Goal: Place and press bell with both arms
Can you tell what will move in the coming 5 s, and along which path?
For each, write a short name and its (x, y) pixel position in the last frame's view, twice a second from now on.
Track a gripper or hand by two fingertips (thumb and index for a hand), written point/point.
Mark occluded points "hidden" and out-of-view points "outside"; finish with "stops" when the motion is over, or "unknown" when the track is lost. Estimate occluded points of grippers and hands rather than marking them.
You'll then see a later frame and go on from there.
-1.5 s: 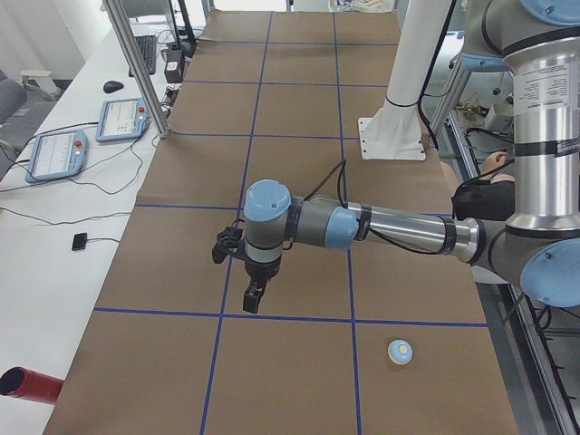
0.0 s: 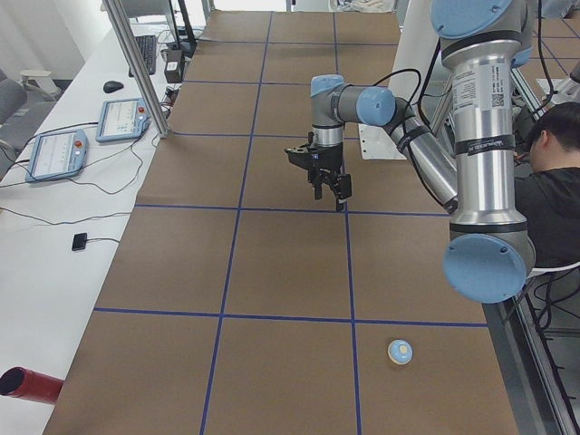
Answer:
robot's left gripper: (338, 211)/(319, 200) (365, 214)/(340, 211) (389, 236)/(360, 237) (404, 262)/(375, 262) (418, 294)/(389, 293) (422, 308)/(392, 307) (421, 329)/(390, 327) (421, 341)/(389, 339) (420, 347)/(389, 345) stops

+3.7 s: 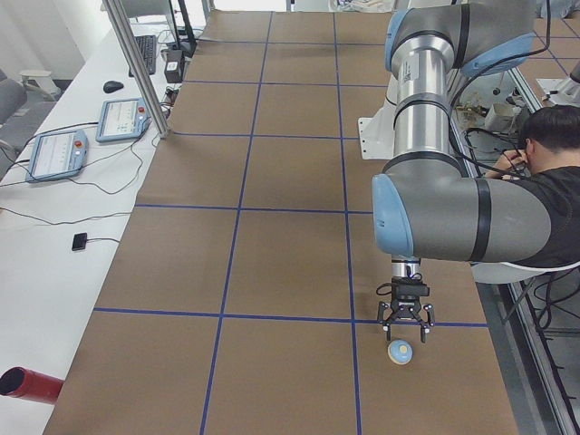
small blue and white bell: (400, 352) (400, 352) (400, 352) (400, 352) (400, 352) (401, 352) (403, 352) (403, 335) (403, 313) (403, 291) (371, 258)
human hand: (520, 161)/(525, 155) (518, 160)/(522, 153) (515, 159)/(520, 152) (513, 159)/(517, 150) (509, 155)/(513, 148) (512, 157)/(516, 149) (514, 158)/(519, 151) outside outside outside outside
robot's left gripper: (421, 342)/(389, 340) (420, 351)/(388, 348) (420, 352)/(388, 349) (419, 351)/(388, 349) (419, 355)/(388, 353) (419, 358)/(388, 355) (416, 359)/(391, 357) (416, 358)/(393, 356) (421, 328)/(397, 326) (417, 299)/(394, 298) (389, 268)/(368, 266)

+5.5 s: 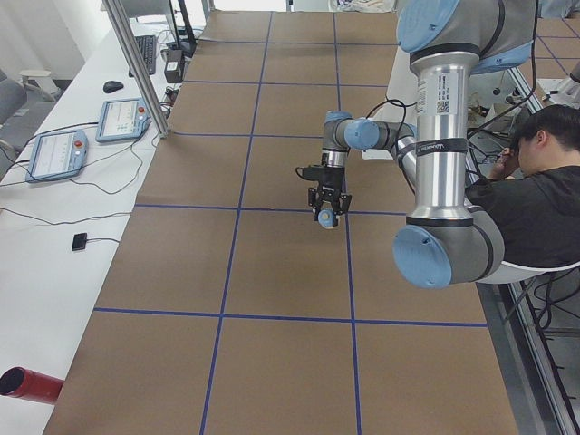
small blue and white bell: (327, 218) (288, 182) (267, 158) (249, 137) (246, 131) (243, 127) (246, 128) (249, 130) (252, 131) stops
human hand: (510, 160)/(509, 150) (511, 160)/(510, 150) (511, 160)/(510, 150) (511, 160)/(509, 150) (512, 160)/(510, 150) (512, 159)/(511, 149) (511, 159)/(510, 149) (509, 160)/(506, 151) (504, 164)/(500, 155) (501, 166)/(496, 158) (500, 166)/(497, 159)
robot's left gripper: (334, 227)/(318, 222) (286, 190)/(278, 182) (258, 154)/(256, 145) (243, 144)/(245, 133) (238, 134)/(242, 123) (237, 132)/(242, 122) (241, 132)/(247, 122) (242, 134)/(248, 124) (245, 135)/(251, 126) (246, 135)/(254, 122) (235, 125)/(244, 111)
robot's right gripper: (289, 8)/(290, 2) (289, 8)/(289, 2) (287, 8)/(286, 2) (284, 7)/(283, 2) (283, 7)/(283, 2) (283, 10)/(282, 4) (282, 11)/(281, 5) (282, 12)/(281, 6) (282, 12)/(281, 6) (282, 12)/(280, 6) (277, 11)/(275, 5)

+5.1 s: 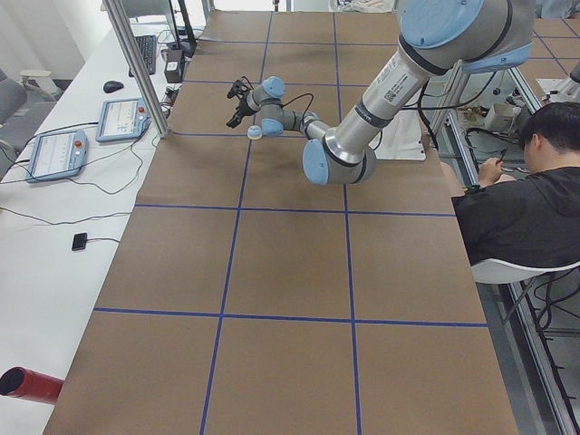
human hand: (500, 166)/(498, 160) (505, 162)/(504, 155) (509, 159)/(510, 150) (514, 155)/(516, 145) (513, 153)/(514, 142) (511, 151)/(511, 140) (507, 146)/(505, 136) (513, 149)/(513, 139) outside outside outside
robot's left gripper: (229, 125)/(238, 111) (205, 137)/(215, 123) (189, 166)/(200, 151) (180, 202)/(194, 184) (179, 219)/(195, 200) (183, 224)/(199, 205) stops
robot's right gripper: (275, 13)/(273, 7) (263, 28)/(263, 22) (258, 58)/(260, 51) (250, 84)/(253, 76) (250, 100)/(250, 98) (250, 113)/(250, 113) (248, 119)/(248, 119) (246, 122)/(246, 122) (247, 123)/(247, 123) stops

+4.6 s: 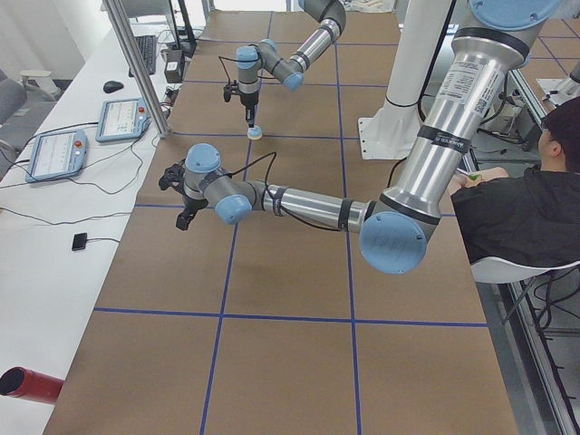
robot's left gripper: (185, 227)/(201, 208) (185, 228)/(201, 208) (186, 229)/(202, 209) (184, 236)/(201, 216) (170, 260)/(191, 239) (172, 283)/(194, 256) (210, 302)/(228, 272) (238, 319)/(250, 286) (255, 323)/(263, 289) (256, 324)/(265, 290) (260, 329)/(268, 295)
robot's right gripper: (248, 125)/(248, 125) (250, 126)/(250, 126) (247, 123)/(247, 123) (246, 105)/(247, 102) (254, 78)/(254, 69) (264, 59)/(261, 49) (274, 33)/(270, 24) (285, 16)/(281, 9) (289, 15)/(287, 9) (288, 12)/(287, 6) (290, 10)/(289, 4)

